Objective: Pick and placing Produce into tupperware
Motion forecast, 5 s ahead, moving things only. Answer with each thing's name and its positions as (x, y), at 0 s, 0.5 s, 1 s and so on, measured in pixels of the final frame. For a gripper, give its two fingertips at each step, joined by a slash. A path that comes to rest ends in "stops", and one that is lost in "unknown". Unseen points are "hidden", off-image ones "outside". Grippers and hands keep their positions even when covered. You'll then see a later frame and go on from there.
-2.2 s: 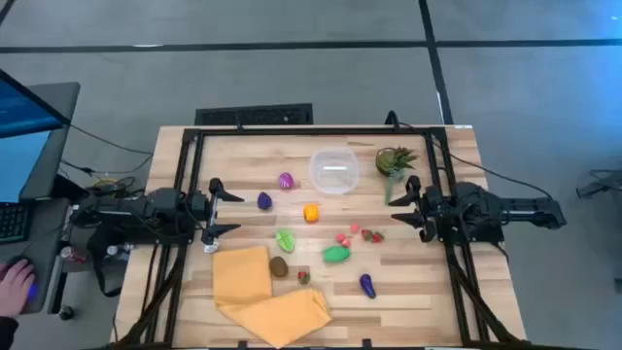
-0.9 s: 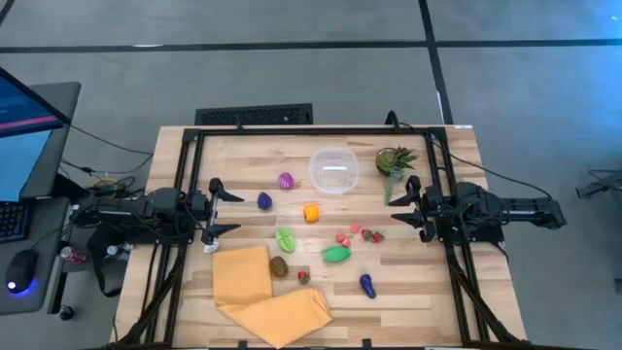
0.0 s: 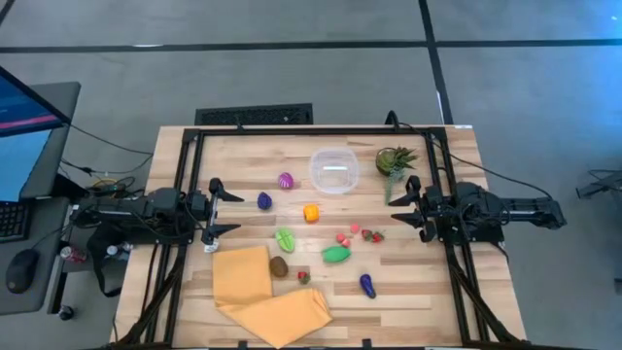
robot's left gripper: (245, 201)/(242, 225) (244, 201)/(242, 225) (245, 201)/(241, 221) (240, 186)/(235, 199) (237, 180)/(231, 187) (230, 174)/(221, 185) (214, 157)/(208, 180) (227, 156)/(225, 181) (220, 149)/(222, 173) (219, 146)/(224, 168) (227, 162)/(234, 182)
robot's right gripper: (391, 216)/(388, 204) (391, 216)/(388, 204) (392, 214)/(389, 203) (407, 196)/(399, 189) (406, 187)/(400, 181) (413, 182)/(406, 175) (417, 179)/(410, 170) (402, 178)/(398, 166) (389, 180)/(388, 168) (385, 181)/(384, 170) (375, 187)/(375, 176)

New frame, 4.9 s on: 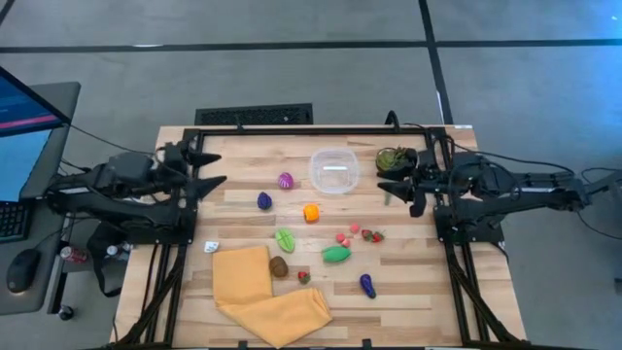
robot's left gripper: (225, 158)/(230, 177) (242, 181)/(254, 198) (253, 192)/(270, 200) (255, 193)/(274, 203) (255, 193)/(273, 204) (260, 189)/(277, 200) (256, 195)/(274, 204) (258, 195)/(276, 203) (258, 196)/(276, 205) (261, 201)/(279, 211) (262, 201)/(279, 210)
robot's right gripper: (377, 185)/(376, 174) (364, 193)/(365, 183) (363, 198)/(363, 189) stops

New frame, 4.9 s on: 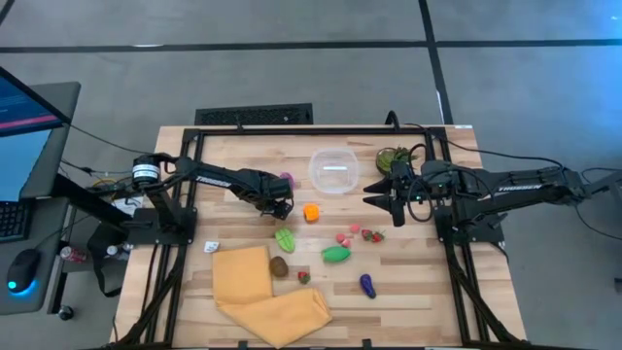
purple toy grapes: hidden hidden hidden hidden hidden hidden hidden (320, 159) (323, 164) (326, 166) (327, 171)
robot's left gripper: (262, 201)/(279, 210) (264, 201)/(278, 209) (266, 202)/(278, 209) (268, 202)/(279, 209) (271, 207)/(282, 215) (297, 189)/(307, 200) (312, 168)/(319, 180) (319, 154)/(325, 166) (324, 161)/(329, 173) stops
robot's right gripper: (363, 200)/(364, 190) (363, 200)/(364, 190) (363, 200)/(364, 190) (363, 200)/(364, 190) (363, 200)/(364, 190) (363, 199)/(364, 189) (363, 199)/(364, 190) (362, 198)/(363, 189) (350, 207)/(352, 198) (342, 209)/(343, 199) (342, 208)/(344, 199)

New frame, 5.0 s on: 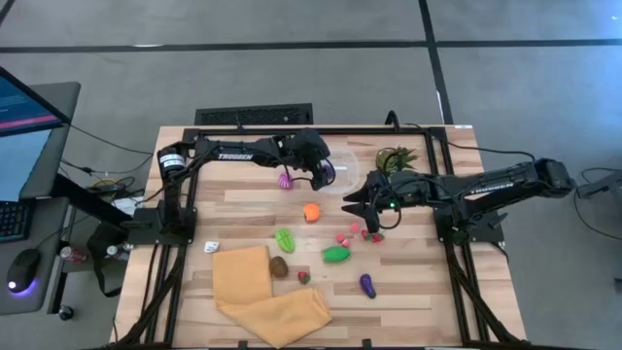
robot's left gripper: (325, 159)/(331, 174) (317, 163)/(321, 178) (290, 175)/(293, 192) (267, 189)/(272, 206) (251, 185)/(260, 201) stops
robot's right gripper: (342, 208)/(344, 199) (363, 234)/(365, 224) (389, 245)/(390, 234) (385, 239)/(387, 229) (380, 239)/(383, 229) (381, 241)/(381, 228) (379, 244)/(379, 229) (375, 247)/(376, 233) (375, 247)/(376, 237) (372, 250)/(373, 239) (374, 252)/(374, 243)

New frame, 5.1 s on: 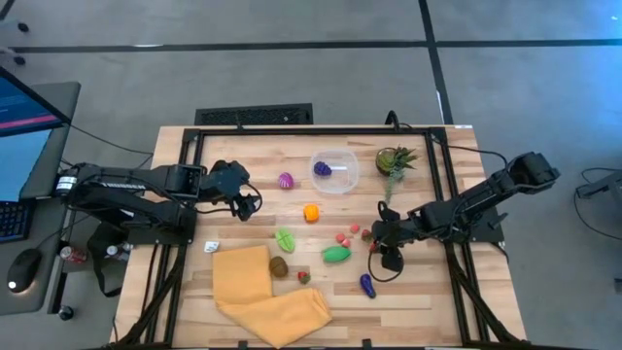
red toy strawberry: (375, 247) (376, 248) (376, 248) (376, 248) (376, 249) (373, 248) (365, 237) (356, 207) (352, 173) (350, 154) (347, 154)
robot's right gripper: (374, 252)/(374, 243) (375, 253)/(376, 242) (376, 252)/(376, 243) (376, 252)/(376, 243) (377, 254)/(377, 245) (373, 255)/(373, 245) (363, 243)/(363, 233) (354, 212)/(355, 202) (349, 172)/(352, 164) (348, 155)/(352, 146) (336, 162)/(340, 154)

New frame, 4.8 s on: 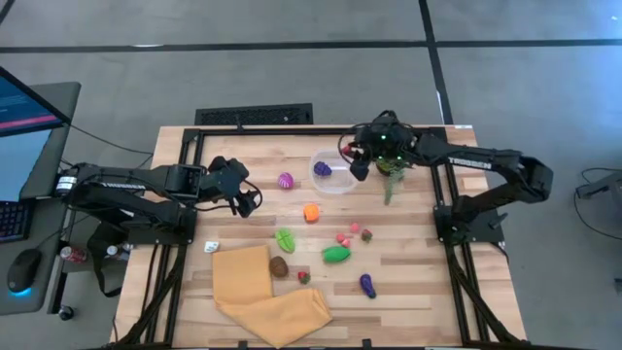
red toy strawberry: (348, 151) (345, 158) (342, 166) (340, 172) stops
robot's left gripper: (249, 176)/(260, 191) (249, 177)/(260, 192) (249, 177)/(260, 192) (249, 177)/(260, 192) (249, 177)/(260, 191) (257, 173)/(264, 191) (271, 171)/(273, 189) (278, 164)/(276, 182) (285, 164)/(279, 183) (288, 171)/(281, 190) (293, 170)/(287, 189)
robot's right gripper: (344, 155)/(348, 146) (334, 170)/(338, 163) (337, 170)/(342, 163) (336, 172)/(343, 162) (347, 176)/(352, 165) (363, 214)/(365, 201) (376, 244)/(380, 230) (380, 249)/(386, 237) stops

